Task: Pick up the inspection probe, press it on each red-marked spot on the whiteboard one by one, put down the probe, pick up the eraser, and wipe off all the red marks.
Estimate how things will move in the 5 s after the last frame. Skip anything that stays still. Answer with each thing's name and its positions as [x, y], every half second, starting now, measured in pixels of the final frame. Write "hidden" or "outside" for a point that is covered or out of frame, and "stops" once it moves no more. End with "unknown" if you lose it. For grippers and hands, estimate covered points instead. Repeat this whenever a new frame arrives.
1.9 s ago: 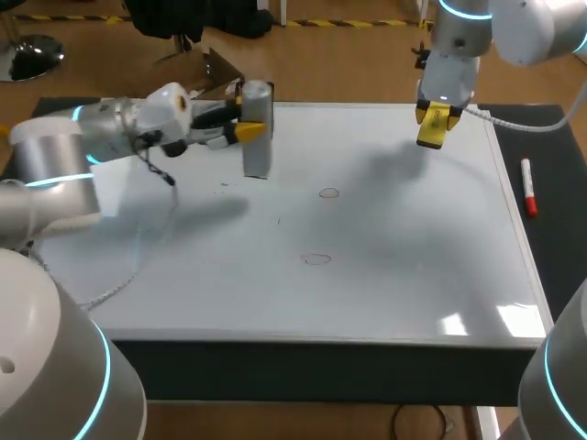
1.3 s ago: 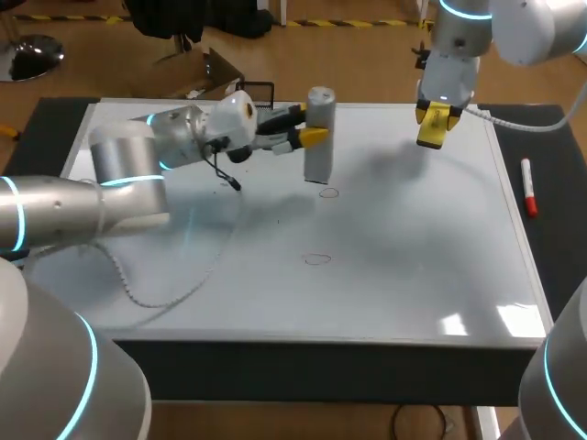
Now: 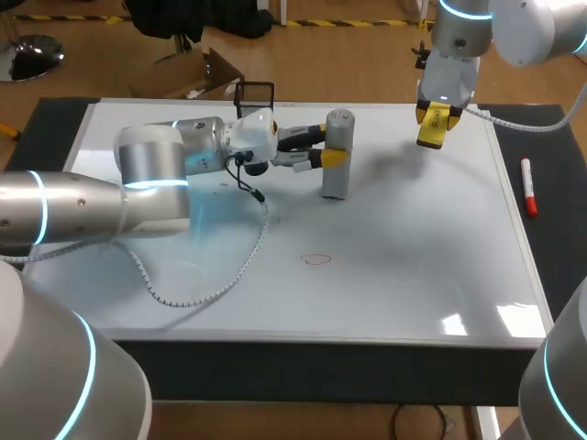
silver cylindrical inspection probe: [338, 154] [335, 155] [332, 148] [307, 132] [255, 118] [209, 117] [195, 117] stops
yellow whiteboard eraser: [434, 125] [434, 125] [434, 125] [434, 125] [434, 125] [434, 125] [434, 125] [431, 125] [407, 145] [367, 172] [340, 192]
robot's left gripper: [340, 142] [335, 143] [336, 136] [315, 116] [254, 103] [200, 101] [190, 103] stops
robot's right gripper: [436, 123] [436, 123] [436, 123] [436, 123] [436, 123] [436, 123] [436, 123] [436, 123] [411, 143] [364, 170] [339, 188]

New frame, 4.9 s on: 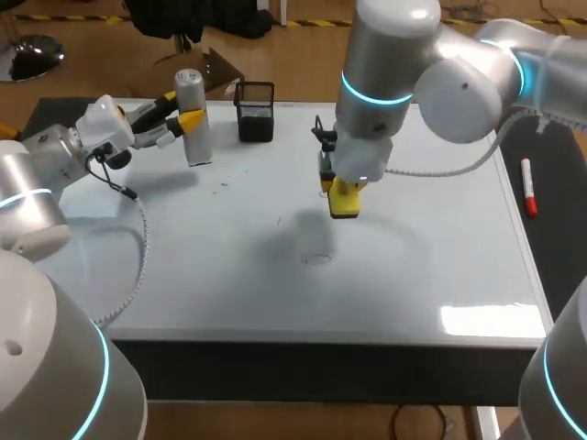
yellow whiteboard eraser: [343, 192] [327, 189] [319, 194] [325, 196] [344, 194] [363, 191] [353, 187] [332, 186] [316, 190] [328, 190] [345, 187]
robot's right gripper: [342, 188] [325, 185] [317, 190] [323, 194] [342, 191] [369, 190] [355, 178] [324, 182] [314, 187] [323, 189] [347, 186]

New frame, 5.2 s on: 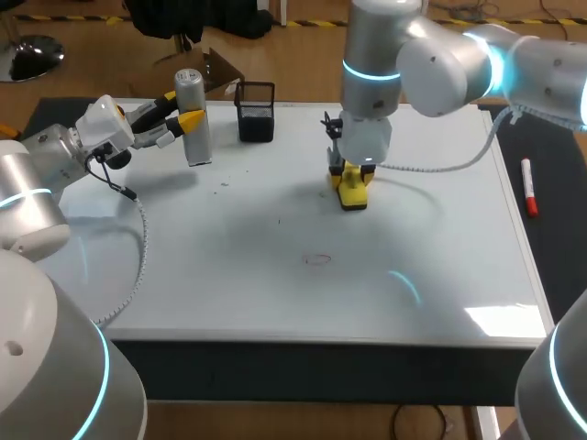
silver cylindrical inspection probe: [194, 117] [194, 117] [194, 117] [194, 117] [194, 117] [198, 121] [217, 136] [266, 177] [303, 205] [324, 218] [323, 221]
yellow whiteboard eraser: [352, 186] [364, 165] [376, 143] [401, 128] [416, 119] stops
robot's left gripper: [190, 103] [190, 103] [190, 103] [190, 103] [190, 103] [190, 103] [209, 119] [266, 164] [304, 192] [326, 204] [326, 209]
robot's right gripper: [351, 185] [345, 169] [375, 141] [410, 121] [417, 118] stops

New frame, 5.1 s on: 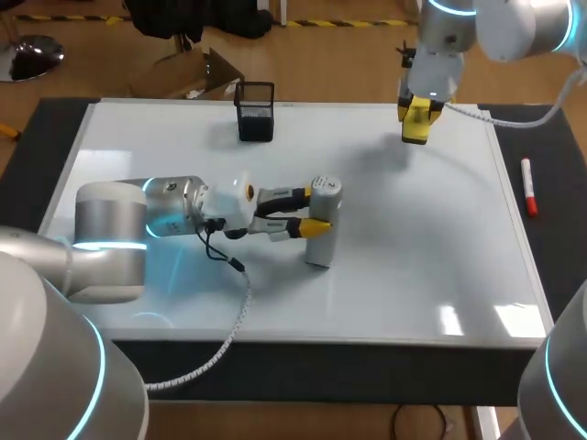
silver cylindrical inspection probe: [323, 222] [323, 223] [294, 186] [265, 150] [227, 130] [211, 125] stops
yellow whiteboard eraser: [417, 119] [417, 119] [417, 119] [417, 119] [417, 119] [417, 119] [410, 124] [386, 140] [343, 176] [316, 212] [304, 236]
robot's left gripper: [325, 209] [325, 210] [315, 186] [268, 137] [220, 113] [206, 111] stops
robot's right gripper: [418, 119] [418, 119] [418, 119] [418, 119] [418, 119] [418, 119] [417, 119] [387, 133] [344, 175] [313, 205] [301, 232]

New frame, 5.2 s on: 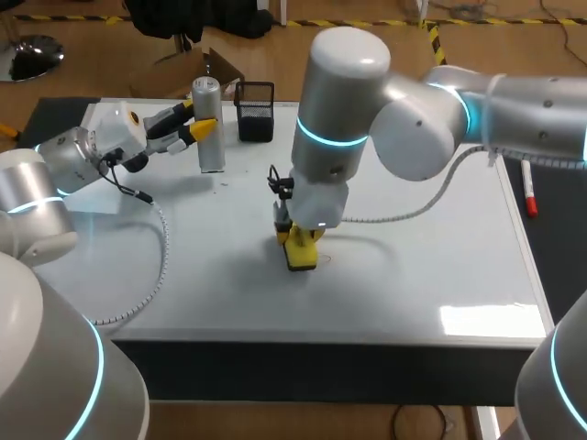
yellow whiteboard eraser: [299, 246] [300, 254] [309, 254] [319, 249] [322, 240] [317, 231] [288, 237] [291, 254] [301, 253] [316, 252] [336, 228]
robot's right gripper: [299, 240] [301, 250] [311, 250] [324, 247] [339, 243] [316, 221] [287, 231] [291, 249] [301, 248] [317, 247] [329, 238]

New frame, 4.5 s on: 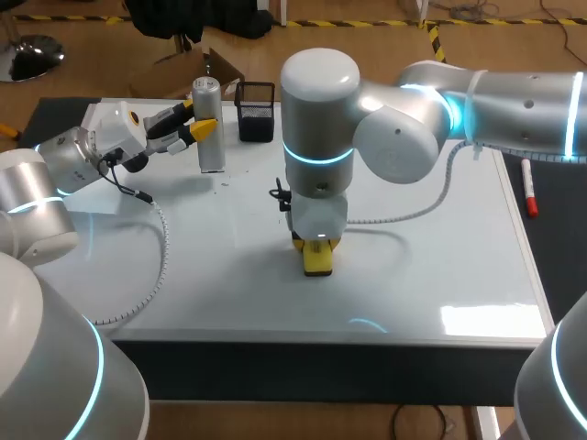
yellow whiteboard eraser: [316, 252] [336, 228] [355, 205] [379, 169] [379, 141] [357, 129] [345, 129] [337, 130] [332, 131] stops
robot's right gripper: [317, 247] [329, 238] [347, 211] [380, 168] [385, 137] [357, 127] [339, 125] [335, 128] [334, 118] [360, 90] [388, 57]

